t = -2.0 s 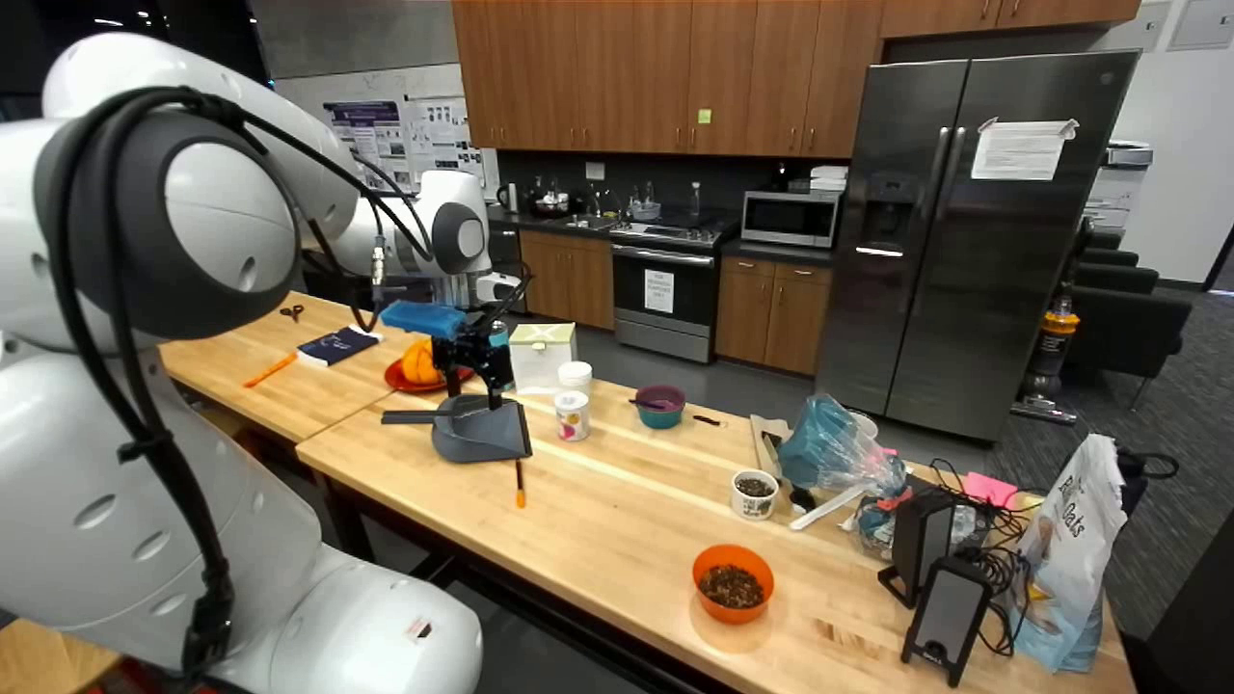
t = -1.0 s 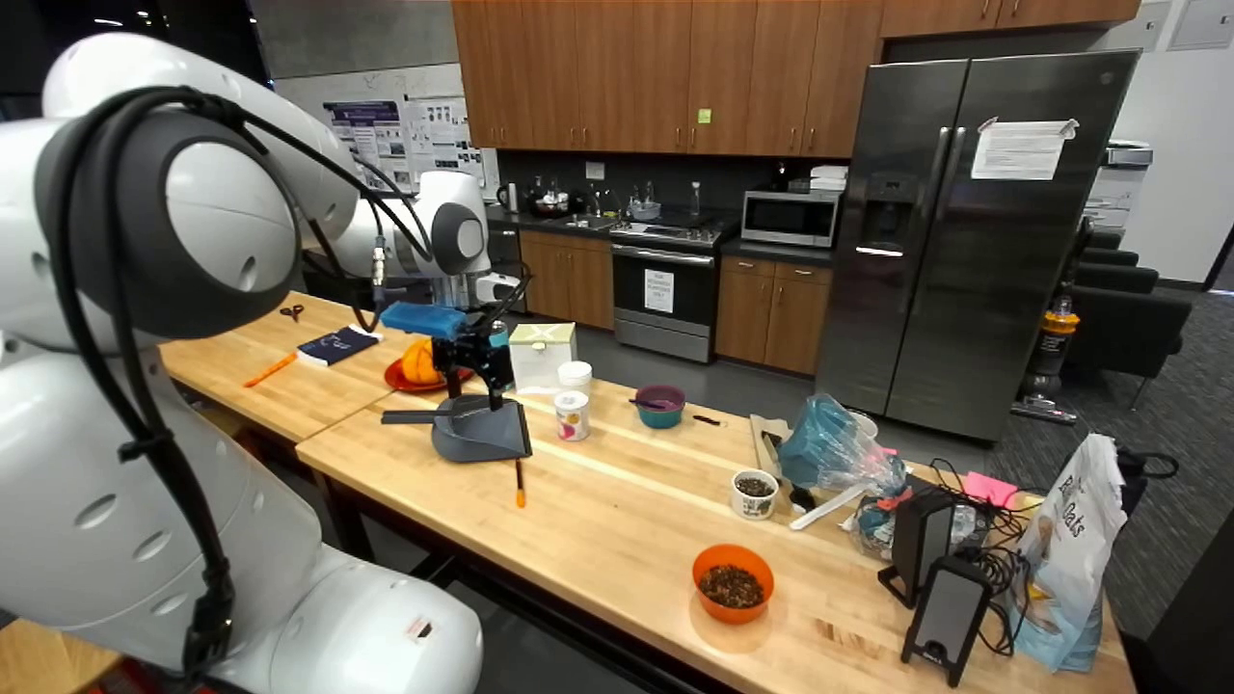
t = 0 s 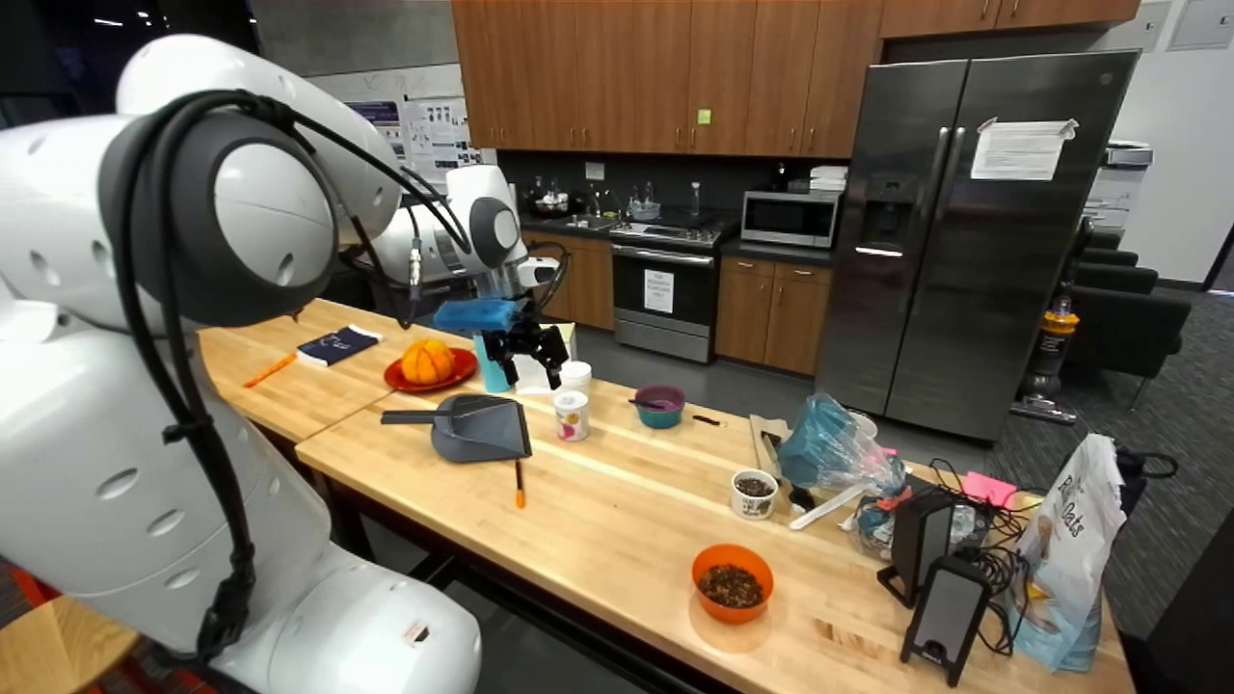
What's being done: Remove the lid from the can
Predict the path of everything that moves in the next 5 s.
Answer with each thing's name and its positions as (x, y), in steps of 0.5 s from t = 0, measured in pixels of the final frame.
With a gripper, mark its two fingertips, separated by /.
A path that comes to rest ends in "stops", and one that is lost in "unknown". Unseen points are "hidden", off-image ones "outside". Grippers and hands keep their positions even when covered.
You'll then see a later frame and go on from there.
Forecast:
gripper: (556, 389)/(517, 385) (553, 392)/(514, 388) (575, 403)/(536, 401) (598, 400)/(559, 397) (609, 397)/(571, 392) (607, 391)/(571, 384) (610, 390)/(578, 380) (605, 401)/(577, 388) (604, 399)/(577, 386) (623, 404)/(597, 391) (621, 404)/(594, 391)

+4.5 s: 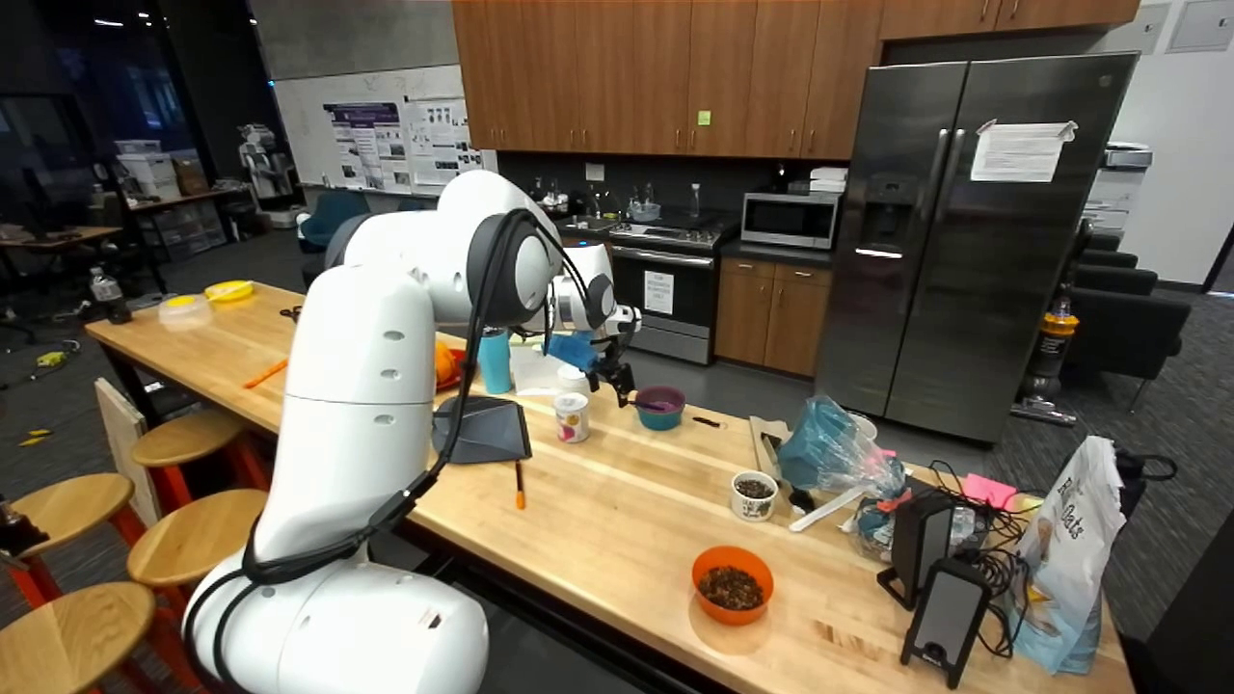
gripper: (623, 404)/(597, 391) (620, 405)/(592, 391) (614, 406)/(584, 393) (610, 406)/(581, 394) (606, 405)/(576, 393) (603, 407)/(574, 395) (603, 410)/(575, 398) (597, 409)/(583, 403) stops

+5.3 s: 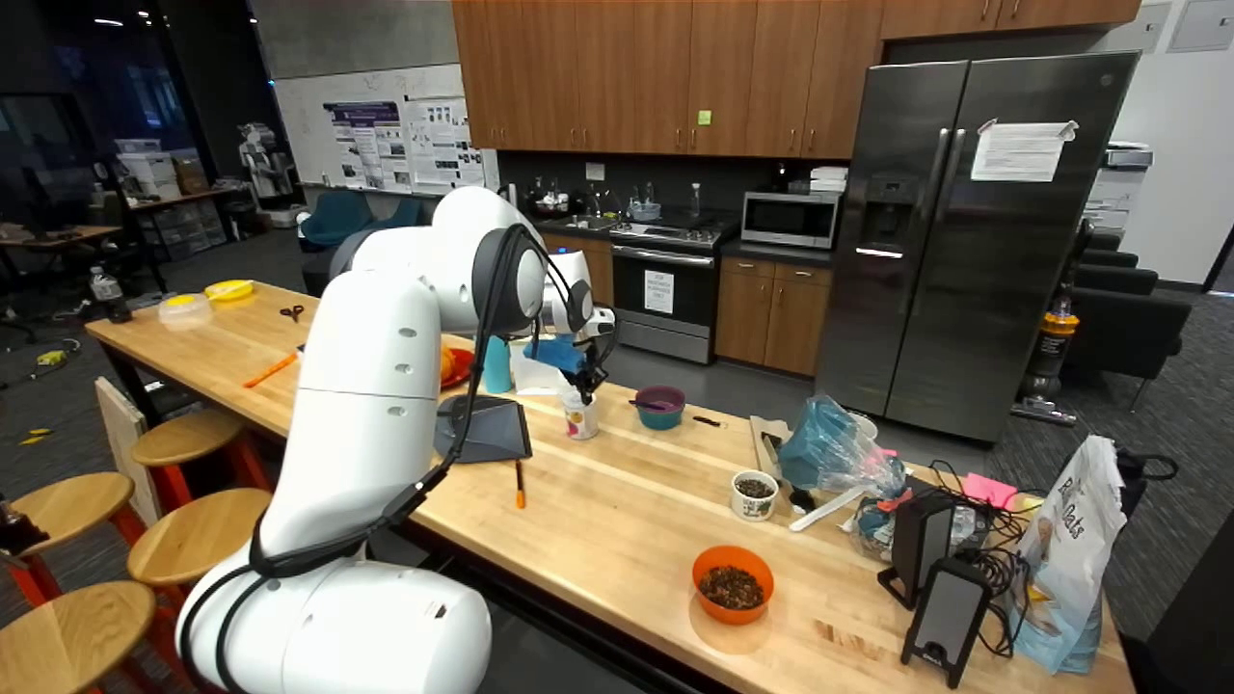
clear plastic lid: (577, 395) (573, 396) (577, 409) (583, 430) (590, 451) (601, 471) (629, 485) (661, 508) (678, 519) stops
gripper: (588, 402)/(588, 402) (585, 400)/(584, 400) (587, 415)/(586, 414) (584, 439)/(584, 439) (595, 462)/(594, 462) (607, 469)/(606, 470) (641, 479)/(641, 480) (674, 497)/(673, 498) (689, 510)/(688, 511) stops

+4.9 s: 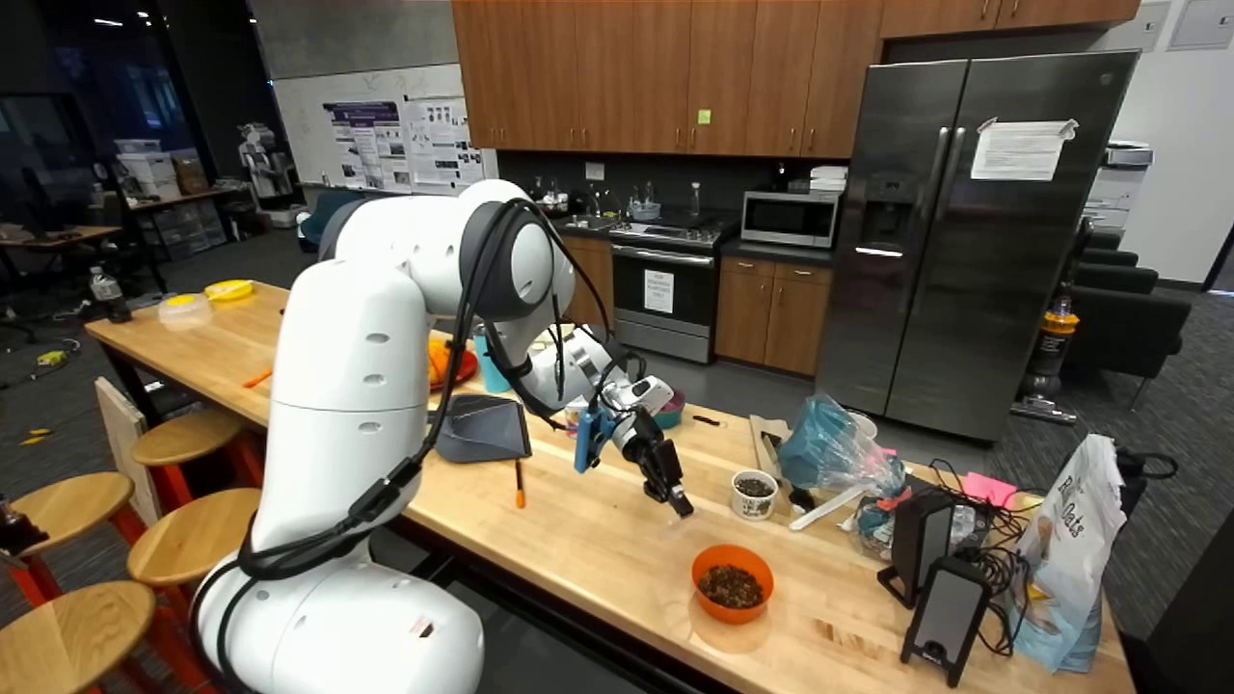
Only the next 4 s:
clear plastic lid: (679, 524) (687, 527) (690, 531) (690, 537) (690, 540) (690, 544) stops
gripper: (690, 515)/(690, 515) (699, 516)/(699, 517) (702, 521)/(701, 521) (701, 528)/(701, 528) (700, 530)/(700, 531) (699, 526)/(697, 531) (698, 517)/(692, 532) (693, 514)/(683, 533) (673, 495)/(654, 502)

